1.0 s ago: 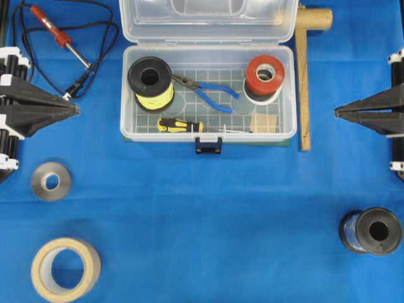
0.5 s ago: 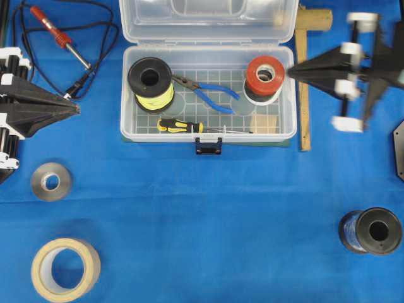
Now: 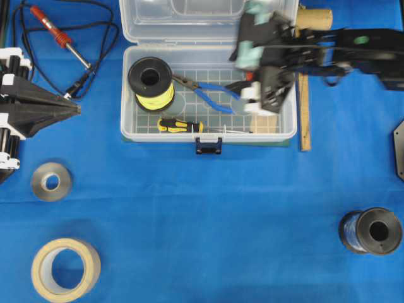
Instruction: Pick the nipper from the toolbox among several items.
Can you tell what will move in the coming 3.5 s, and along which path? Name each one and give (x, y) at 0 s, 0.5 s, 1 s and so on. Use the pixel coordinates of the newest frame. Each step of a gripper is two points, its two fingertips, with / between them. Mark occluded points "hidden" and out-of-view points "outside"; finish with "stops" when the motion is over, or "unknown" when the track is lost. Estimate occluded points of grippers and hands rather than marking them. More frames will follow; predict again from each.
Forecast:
blue-handled nipper pliers: (207, 92) (207, 92) (207, 92) (204, 111) (200, 157) (202, 183) (207, 196) (211, 207)
robot's right gripper: (223, 89)/(231, 56) (207, 100)/(214, 74) (211, 92)/(213, 84) (208, 77)/(211, 68) (214, 125)/(215, 114) (215, 206)/(215, 196) (218, 210)/(219, 198) (226, 194)/(228, 153)

